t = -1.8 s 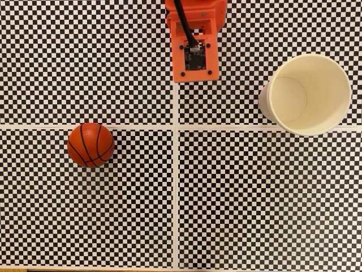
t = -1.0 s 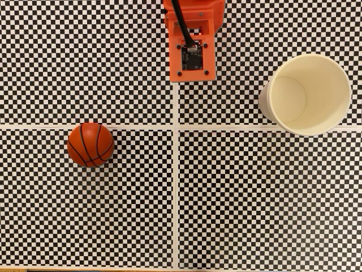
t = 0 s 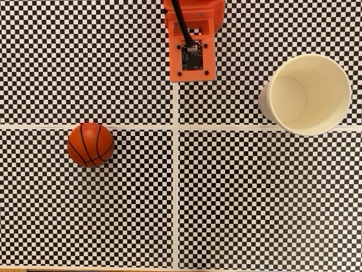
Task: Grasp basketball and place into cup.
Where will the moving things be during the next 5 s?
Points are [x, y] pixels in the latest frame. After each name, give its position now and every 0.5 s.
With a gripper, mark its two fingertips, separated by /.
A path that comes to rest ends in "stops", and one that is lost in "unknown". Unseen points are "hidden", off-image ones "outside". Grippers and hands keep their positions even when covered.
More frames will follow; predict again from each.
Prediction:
orange robot gripper: [189, 53]/[200, 53] [189, 53]/[200, 53] [189, 53]/[199, 53] [184, 53]/[195, 54] [180, 53]/[191, 54] [177, 53]/[188, 55] [172, 66]/[187, 68] [154, 104]/[175, 109] [123, 117]/[146, 125] [92, 131]/[117, 141] [72, 135]/[106, 151]

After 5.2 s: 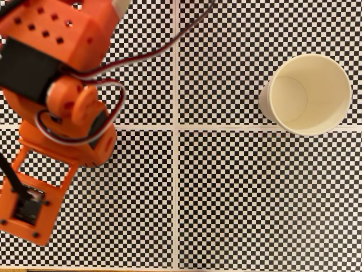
small orange basketball: [90, 145] hidden hidden hidden hidden hidden hidden hidden hidden [153, 190] [176, 164]
orange robot gripper: [67, 135]/[106, 152] [68, 137]/[112, 153] [69, 139]/[117, 154] [68, 141]/[117, 157] [68, 143]/[116, 160] [68, 141]/[115, 158] [72, 139]/[110, 156] [75, 142]/[114, 159] [96, 159]/[136, 175] [126, 176]/[168, 189] [153, 152]/[199, 165]

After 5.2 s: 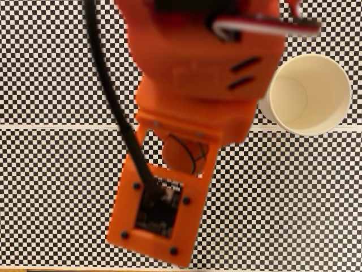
small orange basketball: [187, 151] [253, 113] [308, 91] [332, 80] [337, 90] [323, 94] [298, 96] [286, 98] [283, 99] hidden [282, 100]
white paper cup: [306, 95] [306, 95] [306, 95] [306, 95] [306, 95] [305, 95] [300, 95] [297, 95] [297, 94] hidden [296, 94]
orange robot gripper: [163, 139]/[212, 152] [227, 103]/[281, 116] [280, 91]/[336, 92] [305, 83]/[359, 83] [309, 93]/[361, 94] [296, 95]/[356, 97] [276, 92]/[353, 99] [280, 95]/[347, 104] [299, 103]/[340, 112] [282, 140]/[308, 147] [211, 206]/[235, 213]

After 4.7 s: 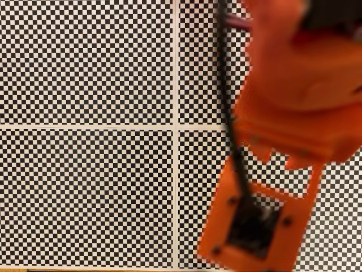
orange robot gripper: [266, 162]/[289, 168] [174, 236]/[200, 243] [153, 173]/[179, 179] [132, 111]/[158, 116] [121, 64]/[147, 68] [116, 64]/[142, 68] [120, 96]/[145, 100] [128, 90]/[149, 95] [134, 92]/[153, 96] [142, 95]/[160, 98] [150, 98]/[166, 101]

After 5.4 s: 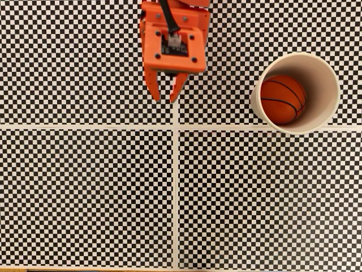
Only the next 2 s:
orange robot gripper: [157, 101]/[172, 103] [164, 85]/[177, 86] [170, 72]/[183, 73] [177, 64]/[189, 64] [185, 55]/[196, 56]

